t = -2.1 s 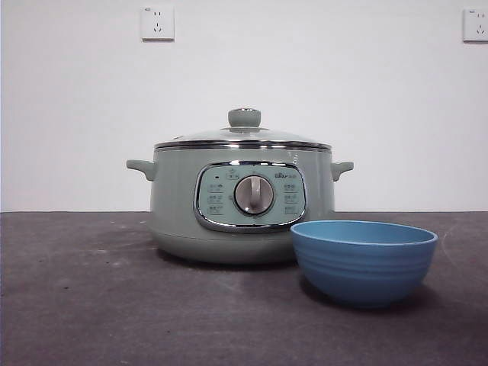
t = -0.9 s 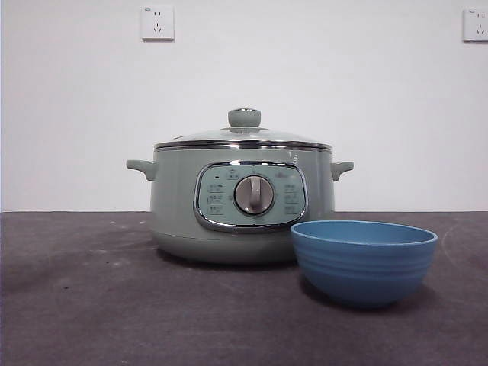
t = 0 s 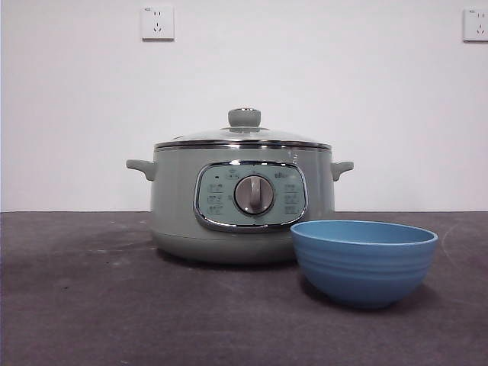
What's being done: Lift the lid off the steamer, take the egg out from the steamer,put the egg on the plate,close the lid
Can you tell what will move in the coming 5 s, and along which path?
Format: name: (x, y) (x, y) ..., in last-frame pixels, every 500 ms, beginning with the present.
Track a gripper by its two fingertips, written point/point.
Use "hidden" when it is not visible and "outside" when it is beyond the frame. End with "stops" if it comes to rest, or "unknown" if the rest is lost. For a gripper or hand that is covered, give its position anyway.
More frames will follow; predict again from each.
glass lid with knob: (243, 133) (243, 133) (243, 133) (243, 133) (243, 133) (240, 127) (205, 49) hidden hidden hidden hidden
left gripper: outside outside (171, 56)/(213, 37) (221, 115)/(267, 105) (234, 123)/(270, 120) (233, 116)/(262, 115) outside outside outside outside outside
right gripper: outside outside outside outside outside outside (370, 0)/(413, 9) (286, 39)/(338, 64) (221, 118)/(277, 131) (220, 178)/(262, 180) (229, 155)/(263, 154)

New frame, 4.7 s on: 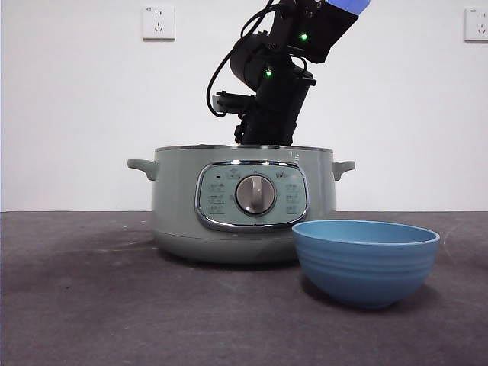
glass lid with knob: hidden hidden hidden hidden hidden hidden hidden (211, 5) (243, 69) (244, 99) (234, 109)
brown egg: hidden (252, 124) hidden (373, 173) hidden hidden hidden hidden hidden hidden hidden
blue ribbed bowl: (364, 262) (364, 262) (364, 262) (364, 262) (371, 260) (375, 260) (368, 262) stops
left gripper: outside outside outside outside outside outside outside outside (242, 75)/(276, 72) (234, 84)/(266, 82) (226, 95)/(256, 93)
right gripper: (227, 194)/(259, 196) (230, 131)/(265, 130) outside (337, 186)/(390, 181) (335, 276)/(384, 276) (335, 273)/(386, 275) (365, 66)/(410, 84) outside outside outside outside

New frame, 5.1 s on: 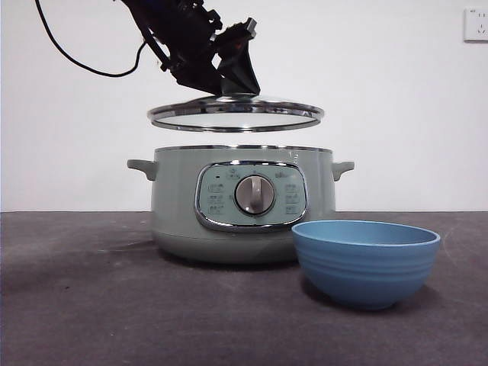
glass lid with knob: (236, 109) (238, 128) (248, 131) (245, 133) stops
left gripper: (227, 95)/(258, 93) (230, 118)/(261, 117) (239, 122)/(269, 120) (238, 126)/(268, 125) (237, 126)/(267, 125) (224, 121)/(267, 118) (186, 35)/(231, 24) outside outside outside outside

